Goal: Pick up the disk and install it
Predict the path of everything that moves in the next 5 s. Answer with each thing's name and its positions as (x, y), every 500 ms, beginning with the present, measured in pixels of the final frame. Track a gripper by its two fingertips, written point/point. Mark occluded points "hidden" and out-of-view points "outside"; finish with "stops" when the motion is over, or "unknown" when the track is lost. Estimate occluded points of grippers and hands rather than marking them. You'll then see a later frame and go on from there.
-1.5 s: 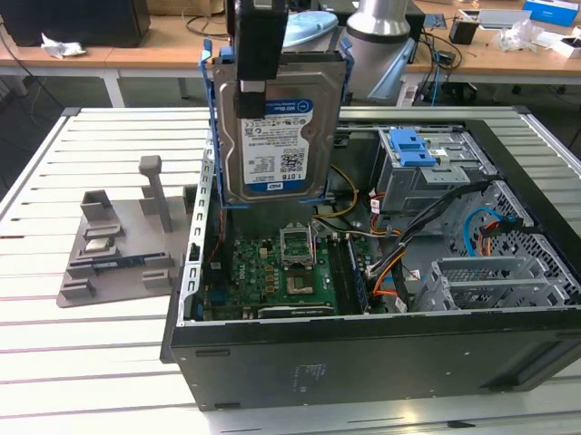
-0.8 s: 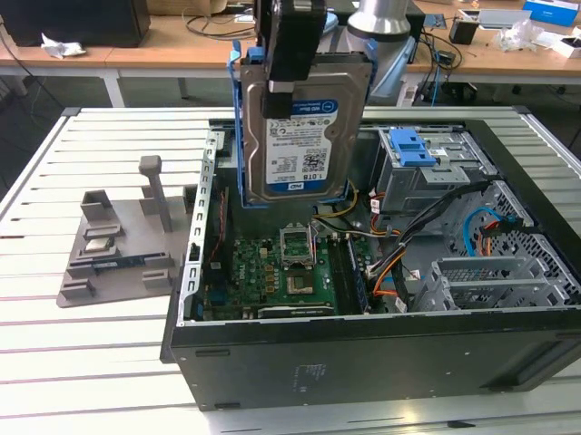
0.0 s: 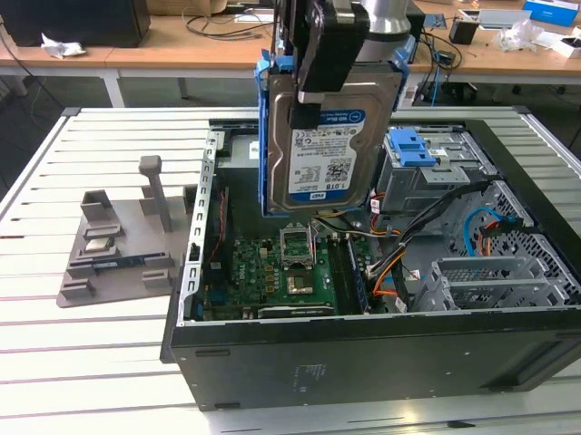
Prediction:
hard drive in blue caddy: (327, 140) (343, 152) (360, 163) (377, 175) (393, 186) (407, 188) (431, 188) (463, 188) (490, 189) (515, 190) (537, 191)
gripper: (301, 108)/(308, 127) (316, 117)/(324, 136) (347, 136)/(357, 158) (366, 156)/(378, 180) (372, 156)/(383, 182) (381, 156)/(392, 181) (405, 156)/(418, 181) (435, 156)/(449, 180) (469, 156)/(486, 180) (494, 156)/(512, 180) (518, 157)/(537, 181)

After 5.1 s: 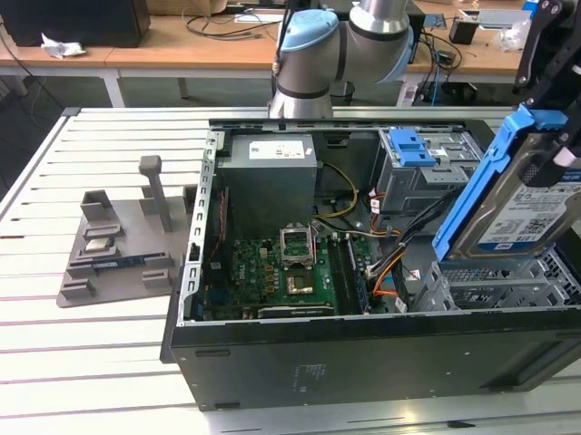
hard drive in blue caddy: (542, 191) (552, 192) (562, 192) (562, 192) (560, 194) (549, 205) (542, 211) (537, 215) (533, 218) (528, 222) (524, 225)
gripper: (521, 157)/(539, 181) (541, 159)/(561, 183) (544, 159)/(563, 183) (544, 159)/(563, 183) (542, 163)/(561, 187) (531, 176)/(548, 200) (523, 182)/(539, 205) (520, 185)/(535, 208) (516, 191)/(531, 214) (513, 196)/(527, 219) (511, 198)/(525, 221)

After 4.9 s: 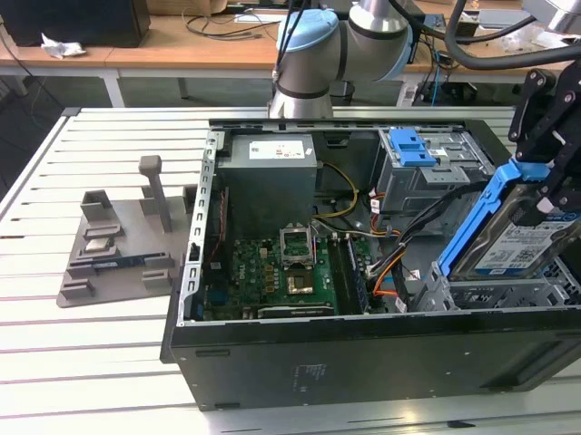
hard drive in blue caddy: (525, 225) (523, 227) (521, 229) (512, 241) (498, 261) (485, 280) (478, 290) stops
gripper: (511, 198)/(526, 221) (510, 201)/(524, 223) (508, 203)/(522, 226) (507, 205)/(520, 228) (506, 207)/(519, 229) (505, 206)/(519, 230) (504, 204)/(521, 233) (509, 214)/(514, 224) (511, 219)/(511, 219) (514, 219)/(514, 219) (520, 217)/(520, 217)

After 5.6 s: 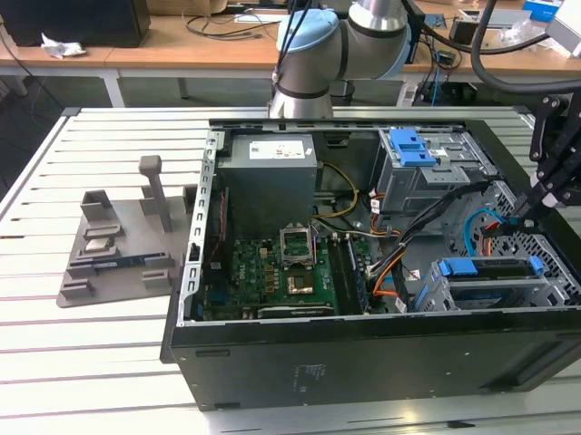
gripper: (530, 214)/(531, 214) (532, 213)/(533, 213) (533, 213)/(533, 213) (533, 213)/(533, 213) (533, 213)/(533, 213) (528, 204)/(539, 222) (531, 198)/(544, 218) (532, 196)/(546, 215) (532, 197)/(545, 216) (527, 205)/(540, 224) (518, 210)/(529, 229)

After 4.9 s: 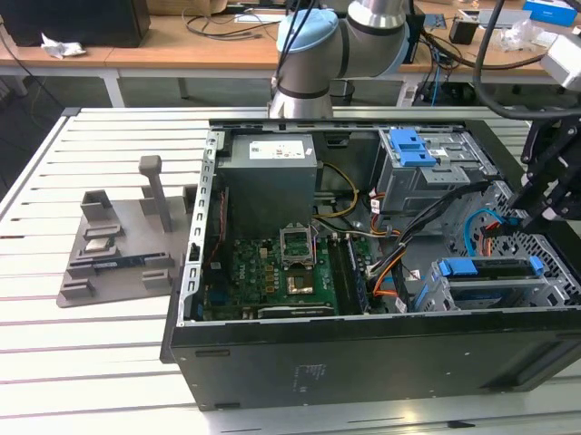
black power cable connector: (510, 228) (510, 228) (510, 228) (510, 228) (510, 228) (511, 233) (512, 239) (511, 243) (511, 247) stops
gripper: (520, 209)/(531, 227) (512, 216)/(523, 234) (512, 217)/(523, 235) (514, 222)/(519, 230) (515, 224)/(519, 229) (517, 227)/(521, 232) (524, 240)/(527, 245) (521, 242)/(524, 248) (517, 248)/(521, 254) (515, 251)/(519, 257) (514, 251)/(517, 257)

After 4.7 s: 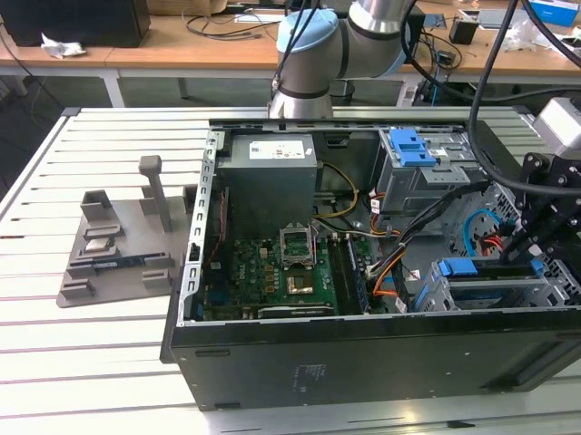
gripper: (515, 252)/(518, 257) (514, 252)/(517, 257) (515, 252)/(518, 258) (516, 252)/(519, 258) (517, 252)/(520, 258) (516, 252)/(519, 258) (514, 255)/(517, 261) (514, 256)/(517, 261) (512, 253)/(518, 264) (519, 244)/(525, 256) (534, 235)/(534, 236)

